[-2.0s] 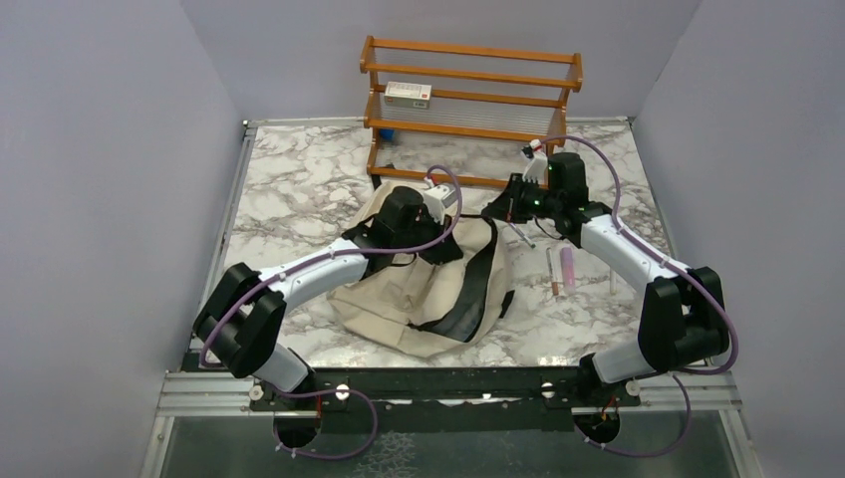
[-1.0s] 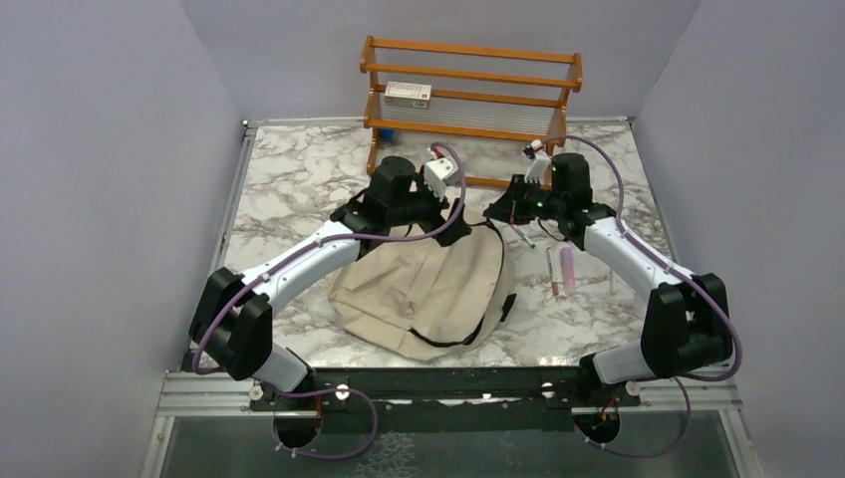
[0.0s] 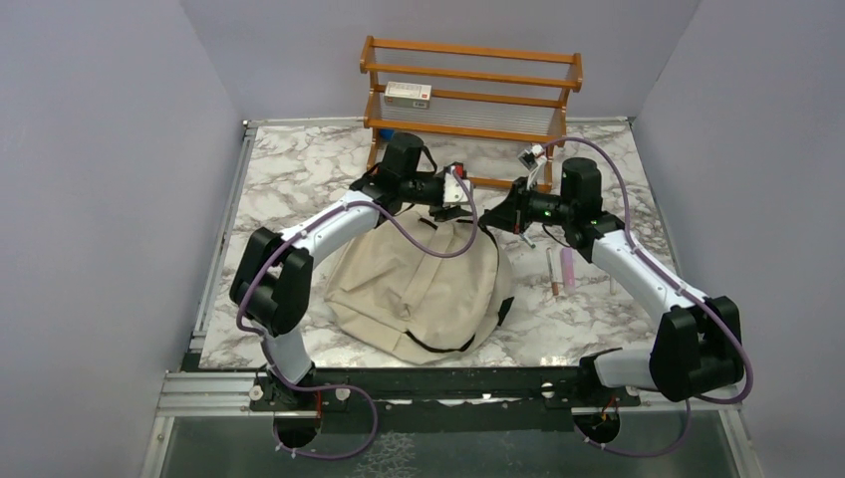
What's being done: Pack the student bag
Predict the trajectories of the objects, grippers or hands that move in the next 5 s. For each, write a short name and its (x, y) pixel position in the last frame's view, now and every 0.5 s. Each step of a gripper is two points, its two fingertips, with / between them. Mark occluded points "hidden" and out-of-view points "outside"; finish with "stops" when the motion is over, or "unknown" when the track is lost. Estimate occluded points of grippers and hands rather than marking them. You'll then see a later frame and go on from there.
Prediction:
beige canvas backpack: (421, 288) (421, 288) (421, 286) (421, 281) (421, 276) (420, 272) (420, 271) (421, 272) (422, 271) (425, 265) (432, 255)
robot's left gripper: (476, 190)/(475, 213) (476, 210)/(473, 231) (477, 218)/(476, 218) (470, 208)/(470, 208) (464, 203)/(464, 203) (450, 196)/(450, 196) (429, 179)/(431, 189) (476, 188)/(471, 212) (500, 224)/(491, 239) (498, 223)/(498, 223) (491, 192)/(491, 192)
robot's right gripper: (480, 219)/(480, 219) (480, 219)/(480, 219) (481, 220)/(481, 220) (486, 220)/(486, 220) (491, 229)/(491, 229) (492, 249)/(492, 249) (495, 260)/(495, 260) (500, 249)/(500, 249) (501, 248)/(501, 248) (502, 247)/(502, 247) (497, 251)/(497, 251)

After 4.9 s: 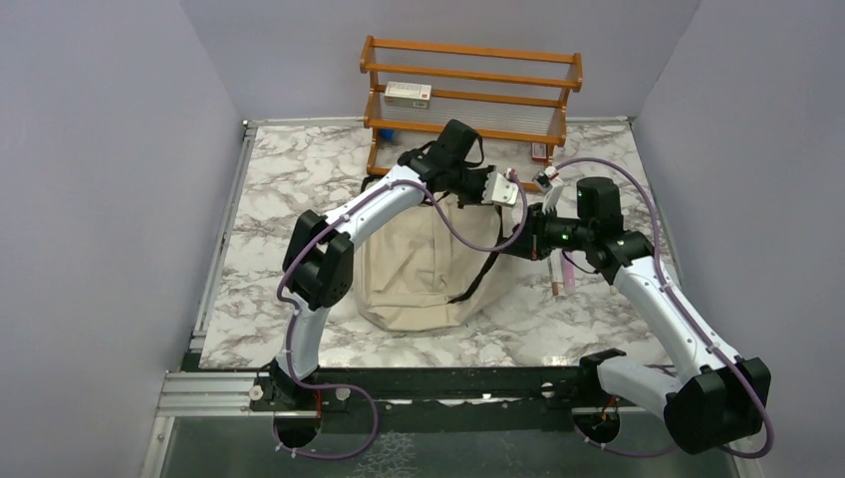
robot's left gripper: (494, 200)/(494, 200) (484, 171)/(484, 171) (463, 175)/(464, 181) (492, 206)/(483, 227) (505, 236)/(493, 253) (503, 234)/(501, 236) (502, 226)/(502, 226) (502, 214)/(502, 214) (499, 210)/(499, 210) (498, 203)/(498, 208) (471, 178)/(476, 216)
robot's right gripper: (498, 249)/(498, 249) (491, 259)/(491, 259) (490, 254)/(490, 254) (495, 255)/(495, 255) (495, 256)/(495, 256) (495, 256)/(495, 256) (493, 255)/(493, 255) (485, 258)/(485, 258) (462, 277)/(462, 277) (464, 279)/(466, 278) (488, 260)/(505, 260)

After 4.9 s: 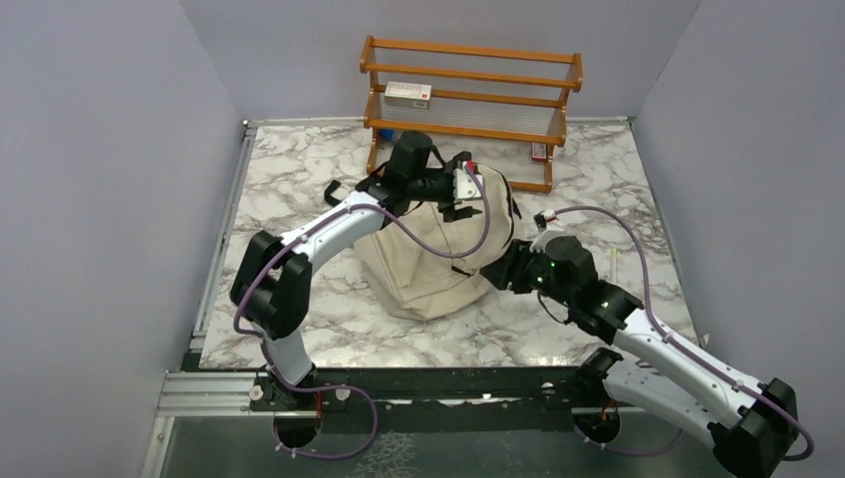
robot's left gripper: (481, 178)/(482, 211) (406, 180)/(435, 207) (364, 168)/(399, 174) (395, 164)/(417, 180) (406, 182)/(419, 196) (415, 190)/(419, 194) (425, 192)/(425, 192) stops
robot's right gripper: (482, 269)/(496, 269) (489, 228)/(517, 228) (458, 229)/(477, 224) (459, 233)/(476, 229) (463, 246)/(480, 243) stops

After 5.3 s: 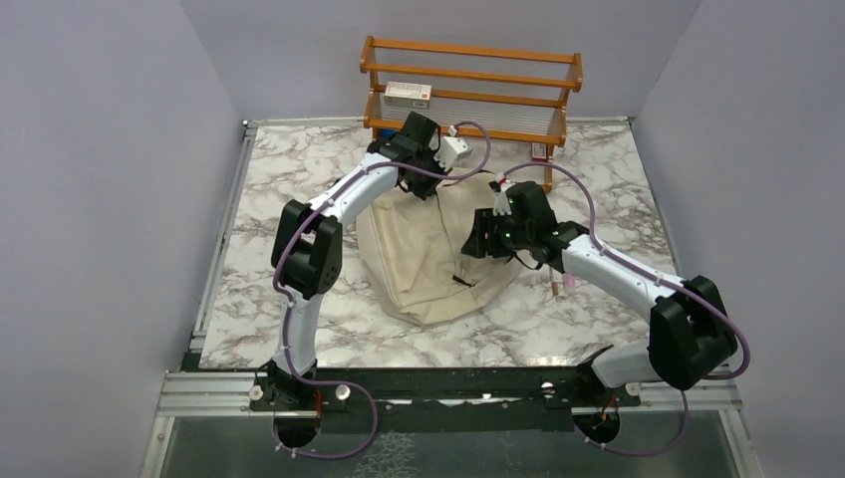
robot's left gripper: (432, 194)/(432, 194) (431, 200)/(431, 200) (433, 195)/(433, 195) (432, 221)/(432, 221) (433, 223)/(433, 223) (433, 221)/(433, 221) (433, 220)/(433, 220) (440, 219)/(440, 219) (451, 243)/(451, 243) (458, 269)/(458, 269) (463, 303)/(463, 303)
robot's right gripper: (463, 250)/(478, 248) (466, 236)/(481, 237) (466, 240)/(481, 242) (463, 240)/(476, 243) (445, 206)/(460, 211) (430, 194)/(443, 198) (434, 198)/(434, 198) (437, 194)/(437, 194) stops

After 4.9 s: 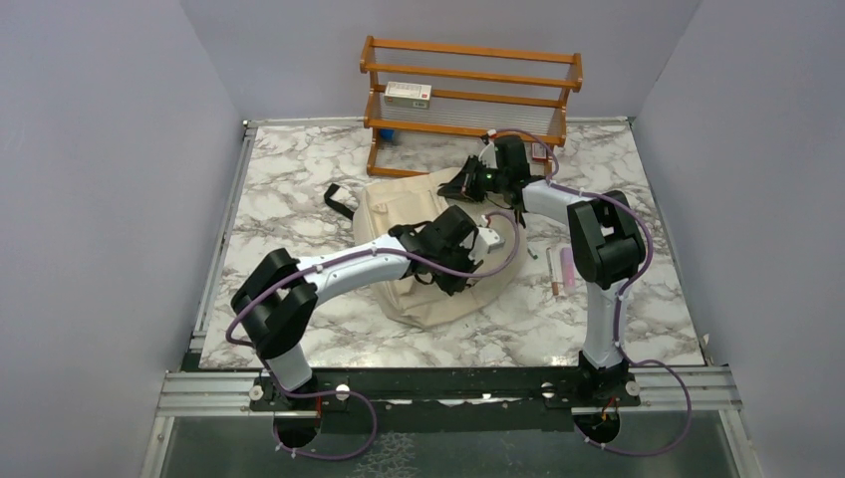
robot's left gripper: (464, 291)/(464, 291) (455, 320)/(455, 320) (431, 232)/(449, 243) (395, 220)/(422, 225) (393, 221)/(420, 226) (402, 226)/(428, 231) (438, 256)/(462, 262) (446, 264)/(463, 265) (452, 267)/(462, 268) stops
robot's right gripper: (441, 193)/(441, 193) (444, 190)/(444, 190) (455, 174)/(463, 176) (450, 211)/(462, 209) (448, 231)/(461, 227) (461, 230)/(461, 230) stops

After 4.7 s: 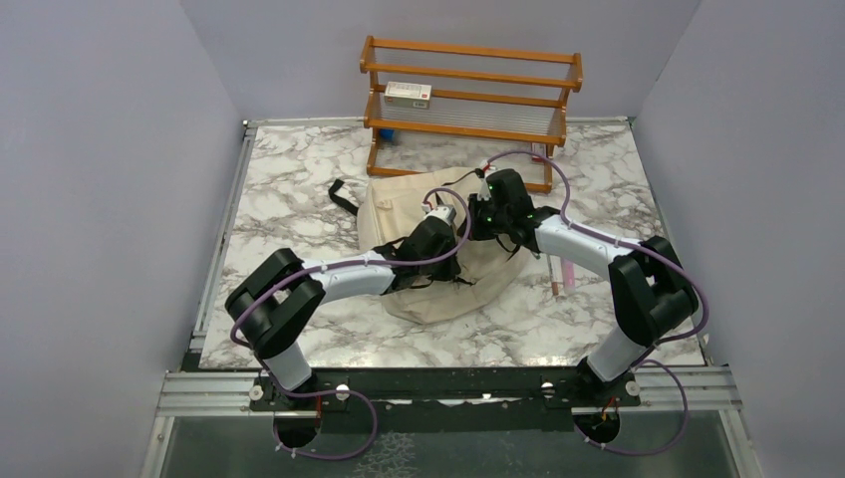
beige canvas backpack: (444, 243) (444, 244) (444, 244) (444, 245) (444, 245) (444, 246) (444, 246) (445, 249) (436, 255) (424, 256) (407, 254)
green-capped white marker: (524, 239) (525, 240) (525, 240) (526, 241) (526, 241) (527, 242) (528, 244) (532, 256) (538, 287) (540, 300) (540, 300)
robot's left gripper: (459, 269)/(459, 269) (455, 271)/(458, 271) (456, 273)/(456, 273) (452, 275)/(452, 275) (449, 282)/(449, 282) (447, 290)/(447, 290) (431, 281)/(447, 287) (386, 289)/(403, 289) (365, 267)/(383, 264) (356, 259)/(375, 255) (322, 228)/(350, 220)
robot's right gripper: (459, 233)/(459, 233) (458, 234)/(458, 234) (458, 234)/(458, 234) (458, 234)/(458, 234) (458, 235)/(458, 235) (458, 233)/(458, 233) (460, 232)/(460, 232) (460, 241)/(460, 241) (445, 259)/(445, 259) (433, 232)/(433, 232) (406, 232)/(406, 232)

